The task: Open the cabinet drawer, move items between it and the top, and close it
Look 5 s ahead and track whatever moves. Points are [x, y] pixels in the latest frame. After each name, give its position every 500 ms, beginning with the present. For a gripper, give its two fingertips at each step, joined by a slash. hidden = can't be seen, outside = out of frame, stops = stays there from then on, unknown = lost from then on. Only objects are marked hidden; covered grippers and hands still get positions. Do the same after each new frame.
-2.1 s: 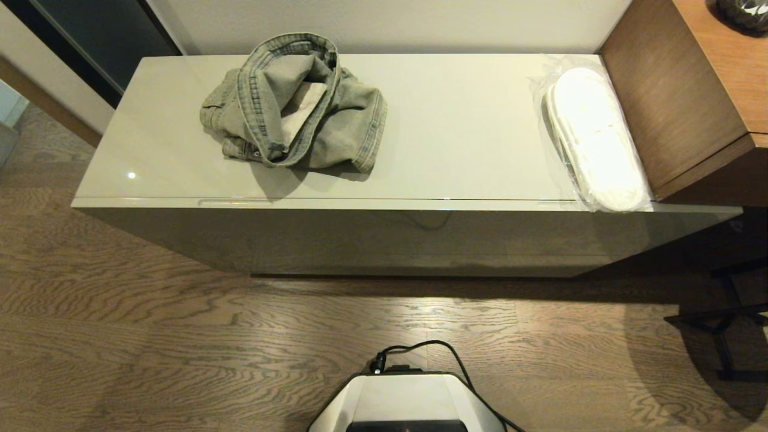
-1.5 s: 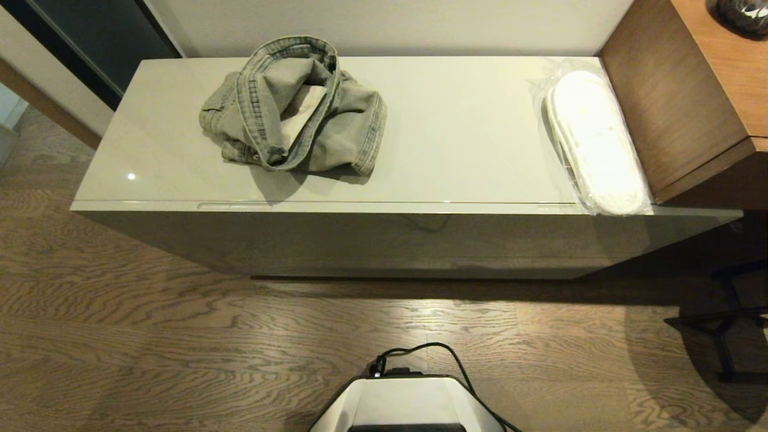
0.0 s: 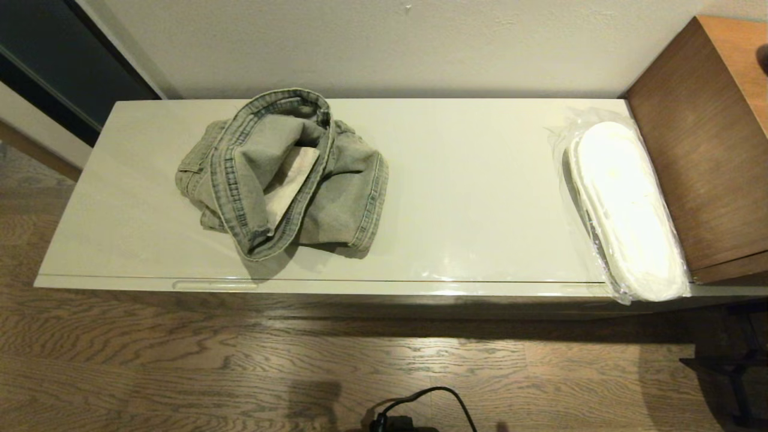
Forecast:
glossy cabinet drawer: [390, 292] [390, 292] [390, 292] [390, 292] [390, 292] [390, 292] [390, 295] [391, 302] [402, 337] [405, 361] [406, 371]
right gripper: outside outside outside outside outside [571, 274]/[575, 279] [577, 296]/[582, 301] [582, 311]/[585, 316] outside outside outside

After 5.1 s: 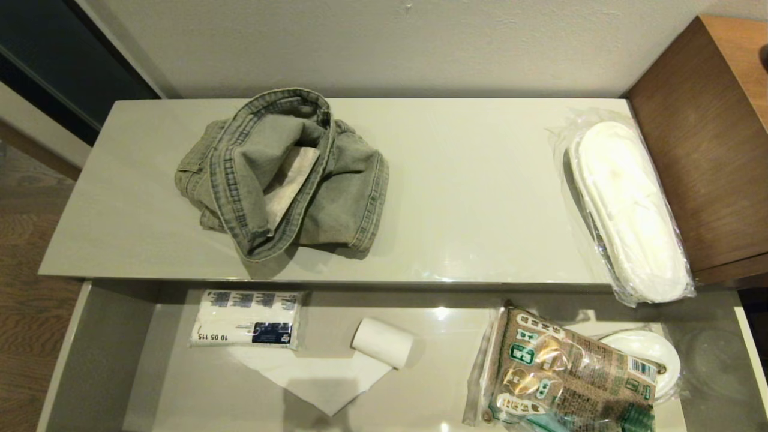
right gripper: outside outside outside outside outside outside outside [665, 248]/[706, 275] [629, 208]/[682, 242] [609, 223]/[656, 252] [594, 229]/[628, 252]

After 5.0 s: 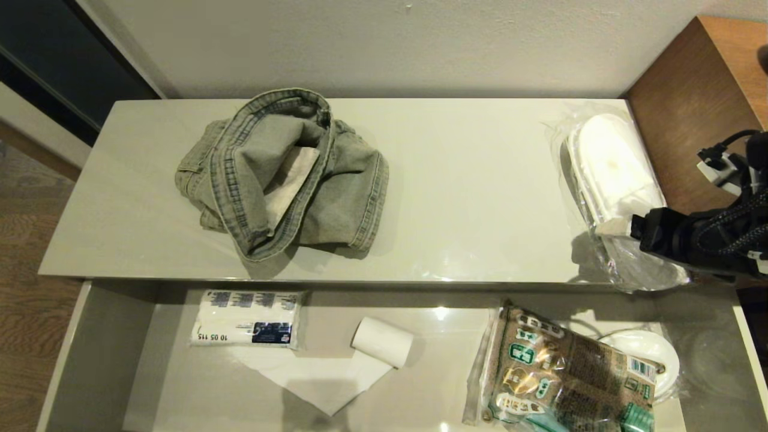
white slippers in plastic wrap: [622, 200] [623, 199] [624, 200] [625, 202] [633, 210] [640, 235] [646, 300] [643, 358] [615, 393] [557, 410] [516, 411]
right gripper: [594, 229]/[628, 252] [599, 234]/[621, 249] [604, 240]/[621, 252] [609, 247]/[620, 254] [610, 266]/[620, 271] [623, 303]/[632, 308] [646, 379]/[654, 384] outside outside outside [541, 414]/[545, 425]

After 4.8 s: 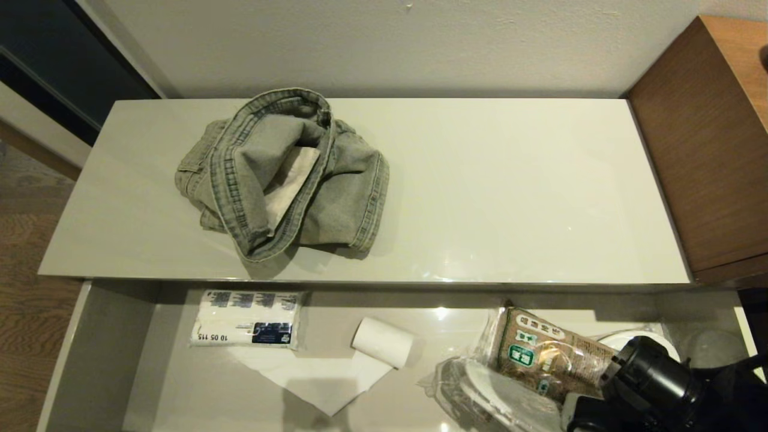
white slippers in plastic wrap: [517, 412] [514, 410] [514, 403] [529, 408] stops
right gripper: [542, 416]/[546, 425] [543, 412]/[547, 425] [588, 426]/[606, 431] [649, 403]/[664, 431] outside outside outside outside outside outside outside

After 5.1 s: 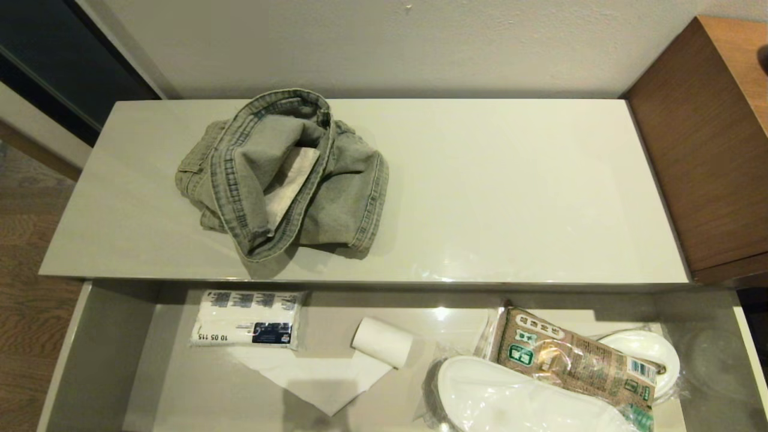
left gripper: outside outside outside outside [219, 208]/[213, 215] [266, 182]/[261, 190] [248, 165]/[243, 171] [224, 163]/[220, 168] [224, 139]/[221, 145] [262, 166]/[241, 173] [311, 214]/[268, 222]

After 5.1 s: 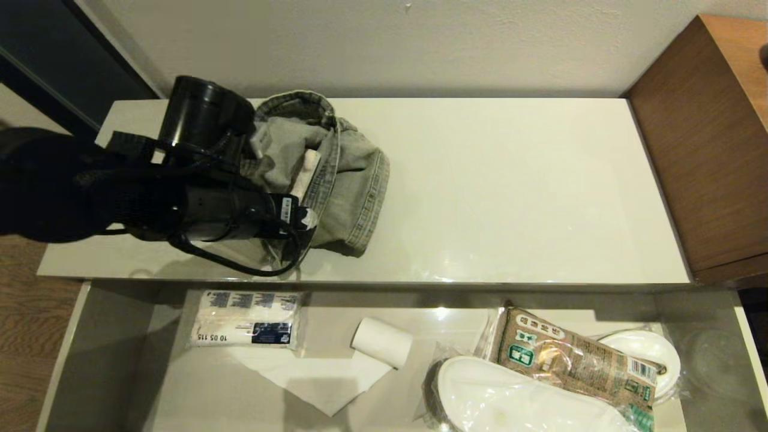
folded denim shorts: [289, 178] [279, 184] [242, 267] [170, 404] [211, 414] [266, 390] [284, 390] stops
left gripper: [318, 221]/[271, 228] [294, 221]/[286, 227] [245, 275]/[239, 282] outside outside [259, 413]/[250, 422] [243, 410]/[223, 424] [178, 419]/[158, 430] outside [122, 412]/[35, 415] [103, 384]/[14, 377]

